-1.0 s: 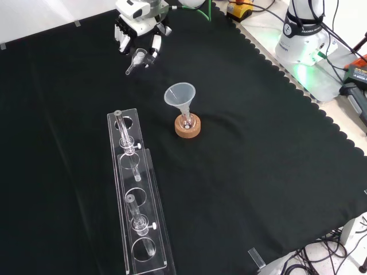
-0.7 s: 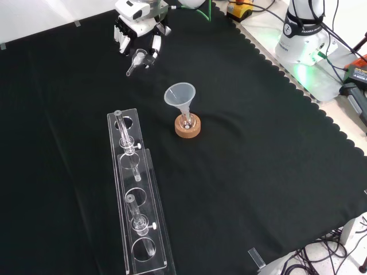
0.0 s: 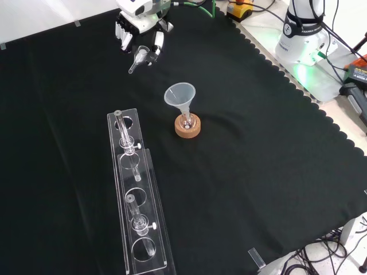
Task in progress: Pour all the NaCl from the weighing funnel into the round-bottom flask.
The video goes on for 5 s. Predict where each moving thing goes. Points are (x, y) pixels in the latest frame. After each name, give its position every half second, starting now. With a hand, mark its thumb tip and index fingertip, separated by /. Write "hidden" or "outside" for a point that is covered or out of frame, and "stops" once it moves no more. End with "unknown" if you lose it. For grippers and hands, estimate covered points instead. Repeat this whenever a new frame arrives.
glass weighing funnel: (139, 57) (146, 52) (160, 52) (173, 57) (174, 61) (175, 66) (175, 69) (174, 70) (175, 69) (178, 68) (180, 71)
white NaCl powder: (139, 58) (146, 52) (160, 52) (173, 57) (174, 62) (175, 67) (175, 70) (174, 72) (175, 70) (178, 70) (179, 75)
five-fingered robot hand: (149, 62)/(128, 50) (156, 56)/(134, 45) (170, 55)/(147, 46) (184, 59)/(161, 52) (185, 64)/(161, 57) (186, 68)/(162, 63) (186, 71)/(163, 67) (186, 73)/(162, 70) (186, 71)/(163, 69) (189, 71)/(166, 70) (191, 73)/(168, 76)

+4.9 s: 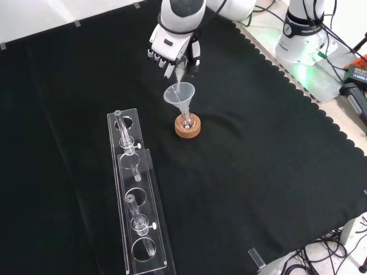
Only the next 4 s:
glass weighing funnel: (180, 70) (178, 73) (174, 70) (170, 62) (177, 57) (192, 58) (194, 57) (178, 37) (159, 18)
white NaCl powder: (179, 73) (178, 84) (181, 104) (188, 125) stops
five-fingered robot hand: (192, 73)/(169, 75) (189, 74)/(167, 78) (185, 71)/(163, 77) (182, 64)/(159, 70) (189, 60)/(166, 64) (203, 61)/(180, 64) (205, 60)/(182, 62) (190, 42)/(167, 37) (171, 25)/(147, 13)

